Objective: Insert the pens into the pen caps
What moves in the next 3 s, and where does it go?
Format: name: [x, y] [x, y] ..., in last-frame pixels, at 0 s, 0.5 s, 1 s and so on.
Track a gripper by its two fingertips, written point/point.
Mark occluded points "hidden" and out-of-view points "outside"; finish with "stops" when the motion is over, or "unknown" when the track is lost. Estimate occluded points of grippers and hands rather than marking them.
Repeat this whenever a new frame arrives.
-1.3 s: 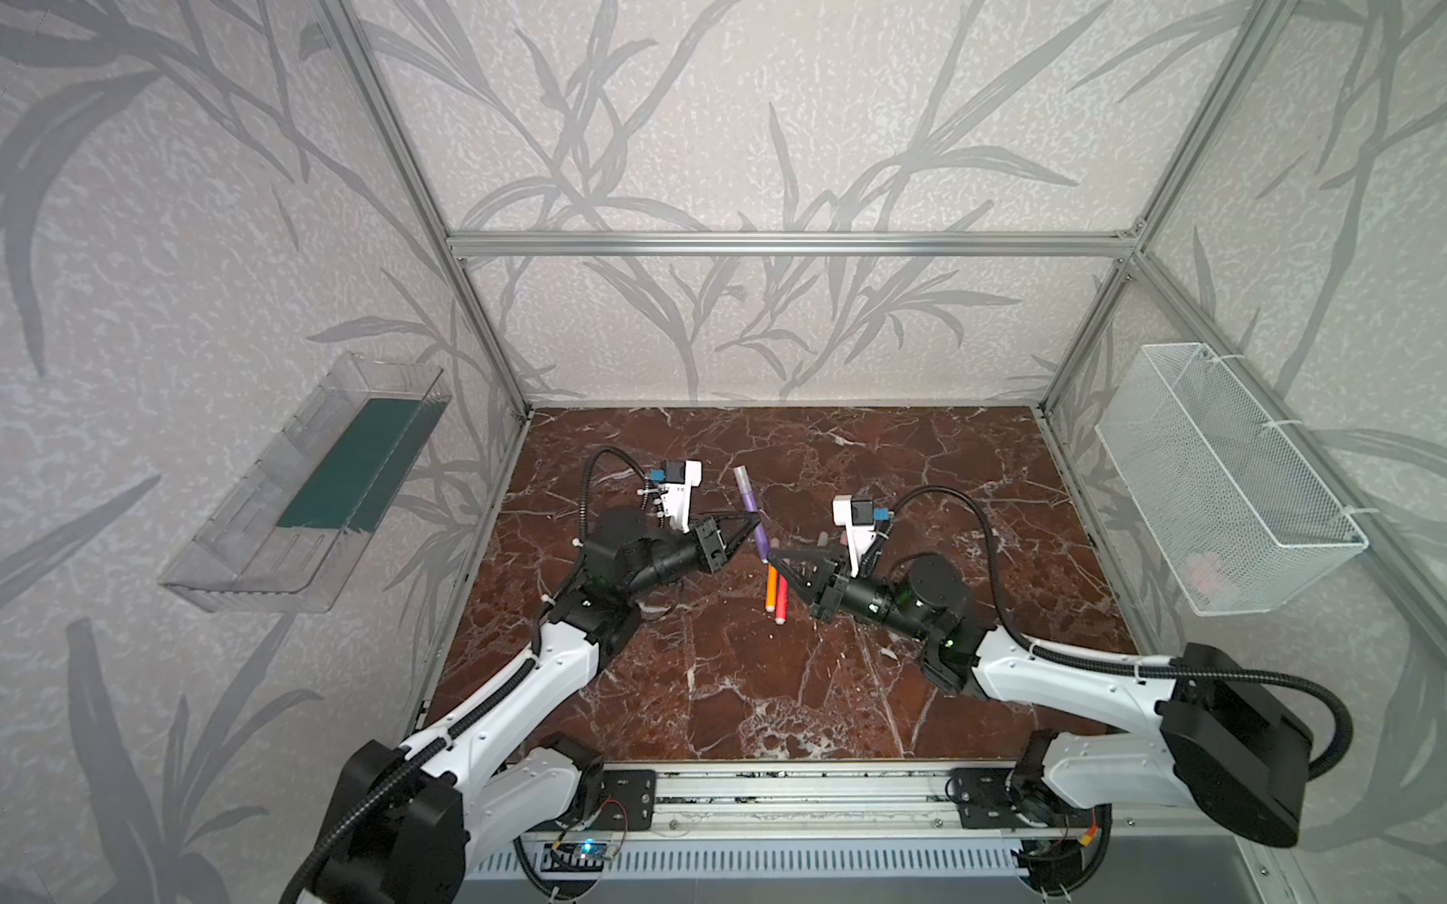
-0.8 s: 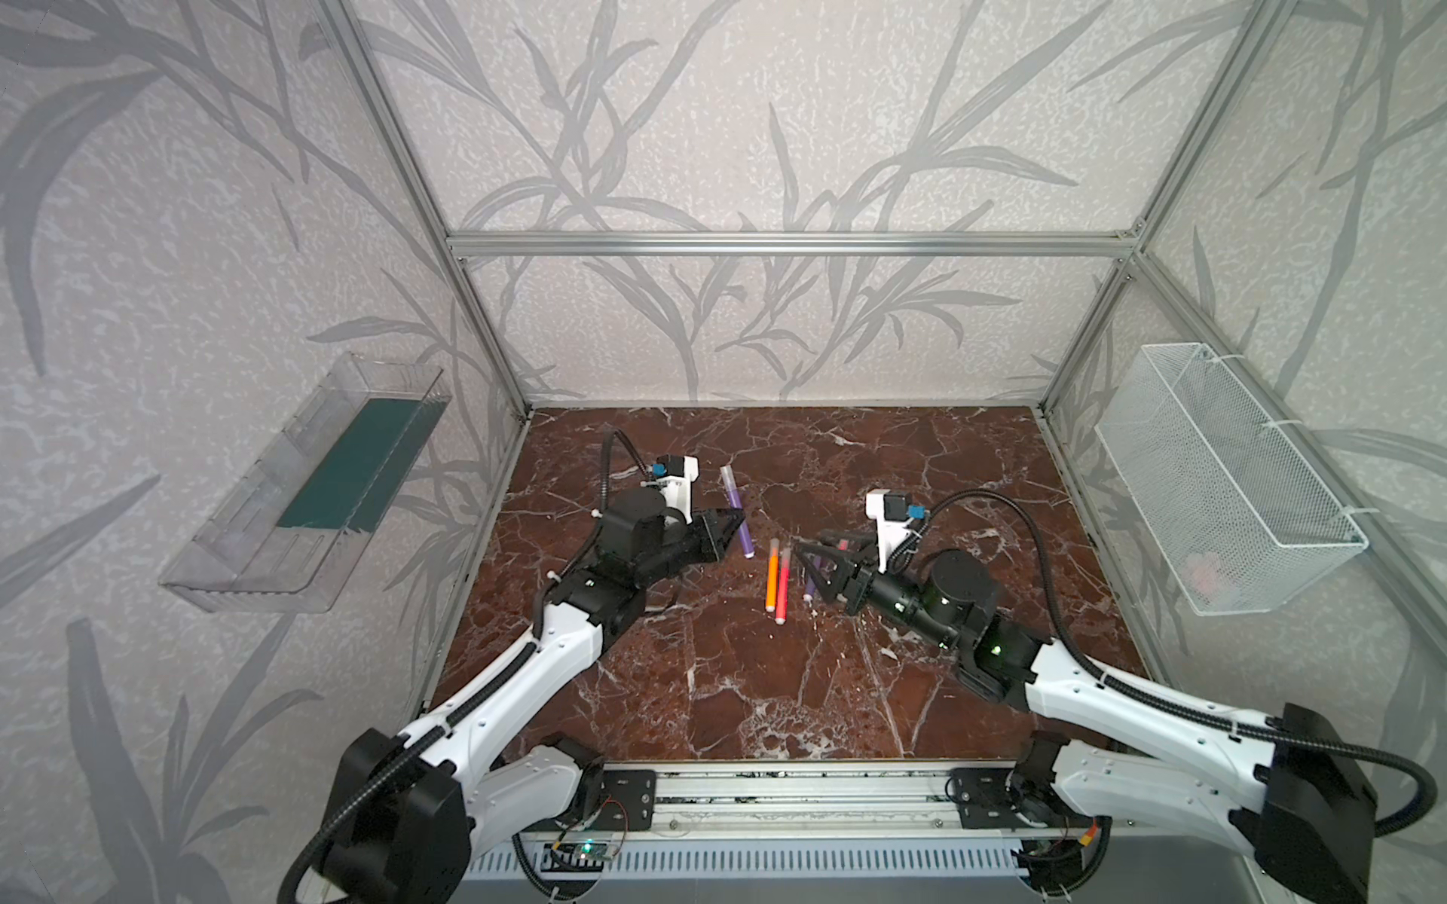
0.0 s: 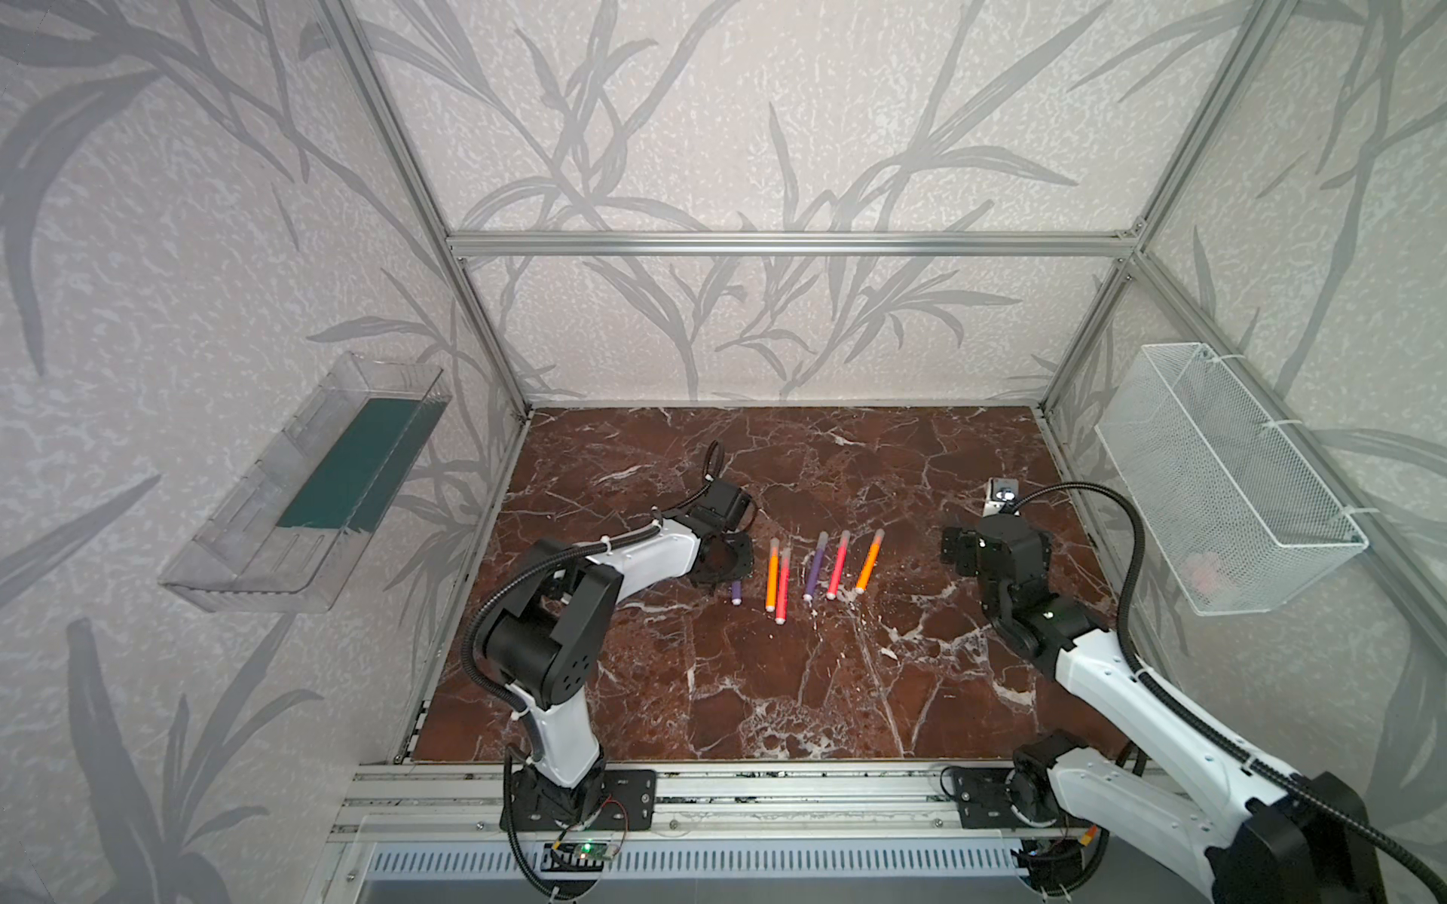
robot's left gripper: [736, 569]/[743, 568] [687, 535]/[742, 527] [524, 568]/[577, 544] [542, 536]/[596, 518] [556, 534]/[610, 521] stops
robot's right gripper: [954, 519]/[1018, 524] [959, 524]/[1018, 527] [938, 526]/[991, 524] [936, 530]/[989, 527] [935, 530]/[988, 528] [934, 549]/[988, 545] [932, 524]/[986, 520]

